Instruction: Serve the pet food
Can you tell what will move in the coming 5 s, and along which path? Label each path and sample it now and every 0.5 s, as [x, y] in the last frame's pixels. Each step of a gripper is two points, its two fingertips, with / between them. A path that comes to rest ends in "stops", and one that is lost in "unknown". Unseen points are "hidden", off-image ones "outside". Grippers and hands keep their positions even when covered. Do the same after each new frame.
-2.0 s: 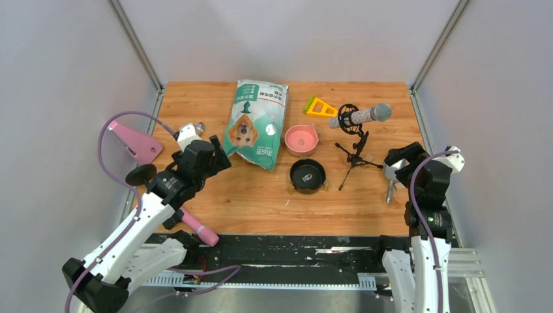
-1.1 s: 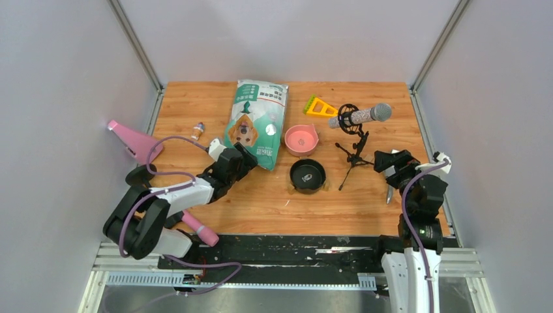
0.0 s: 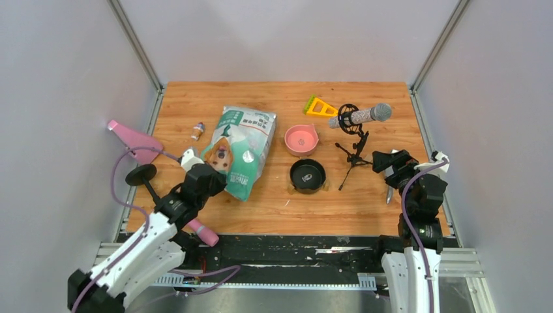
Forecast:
green pet food bag: [241, 150] [236, 153] [240, 145] [247, 147] [255, 152] [255, 147] [255, 143] [256, 140] stops
robot's left gripper: [226, 175]/[226, 175] [218, 167]/[218, 167] [240, 129]/[240, 129] [248, 120]/[248, 120] [252, 118]/[252, 118] [236, 97]/[259, 98] [204, 110]/[232, 106] [198, 150]/[220, 140] [207, 156]/[229, 145] [208, 155]/[229, 142] [204, 150]/[224, 136]
robot's right gripper: [374, 152]/[393, 164] [374, 151]/[393, 164] [374, 151]/[393, 163] [374, 151]/[393, 163] [372, 152]/[391, 163] [378, 146]/[398, 157] [362, 133]/[381, 128] [271, 126]/[287, 110] [268, 132]/[270, 132] [255, 138]/[257, 137] [228, 134]/[248, 126]

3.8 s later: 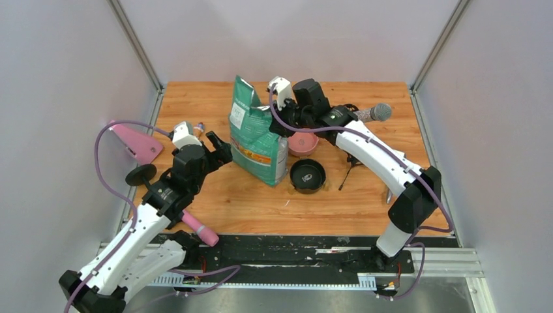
robot's left gripper: [207, 155]/[229, 145] [208, 156]/[228, 143] [205, 154]/[224, 140] [200, 140]/[220, 125] [194, 113]/[213, 97] [203, 116]/[223, 103] [201, 120]/[222, 107] [201, 120]/[221, 107] [214, 111]/[233, 98] [234, 105]/[251, 96] [246, 106]/[259, 98]
robot's right gripper: [270, 129]/[272, 128] [257, 139]/[258, 139] [238, 137]/[252, 135] [226, 100]/[252, 87] [237, 122]/[260, 105] [240, 121]/[263, 105] [241, 122]/[258, 109] [251, 115]/[252, 114] [277, 116]/[278, 115] [271, 123]/[272, 123] [270, 127]/[270, 127]

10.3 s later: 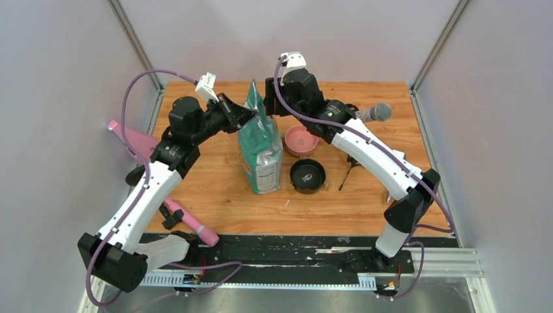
robot's left gripper: [258, 113]/[258, 113] [260, 112]/[260, 112] [261, 111]/[261, 111] [261, 111]/[261, 111] [262, 111]/[262, 111] [262, 110]/[263, 109] [230, 104]/[249, 97] [235, 102]/[254, 95] [252, 97]/[267, 91] [257, 93]/[265, 90] [256, 91]/[262, 89]
robot's right gripper: [266, 101]/[282, 99] [262, 94]/[279, 91] [260, 95]/[278, 91] [261, 97]/[279, 93] [260, 94]/[278, 91] [264, 94]/[265, 94] [264, 95]/[264, 96] [260, 104]/[260, 104] [263, 102]/[264, 102] [264, 111]/[276, 109] [265, 113]/[274, 113]

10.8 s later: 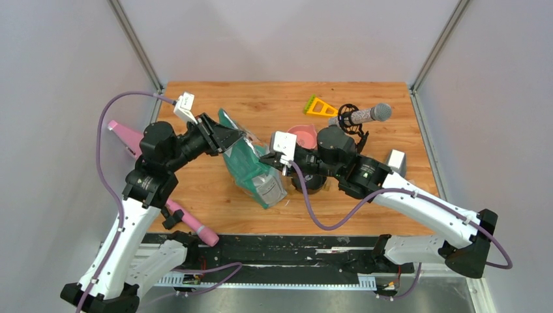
green pet food bag: [253, 163] [253, 163] [253, 163] [253, 162] [253, 161] [255, 159] [259, 154] [262, 155] [261, 158] stops
robot's left gripper: [242, 133]/[245, 132] [241, 137]/[244, 136] [242, 136]/[245, 135] [245, 132]/[246, 132] [244, 135]/[244, 135] [234, 144]/[235, 144] [213, 160]/[227, 152] [227, 154]/[242, 145] [229, 146]/[244, 139] [233, 154]/[247, 151] [237, 153]/[251, 150]
robot's right gripper: [259, 161]/[259, 160] [257, 162]/[258, 160] [256, 162]/[256, 161] [256, 162]/[256, 160] [250, 167]/[256, 148] [244, 142]/[264, 116] [283, 109]/[309, 101] [262, 162]/[279, 145] [265, 152]/[287, 137] [266, 126]/[289, 112] [262, 136]/[284, 123]

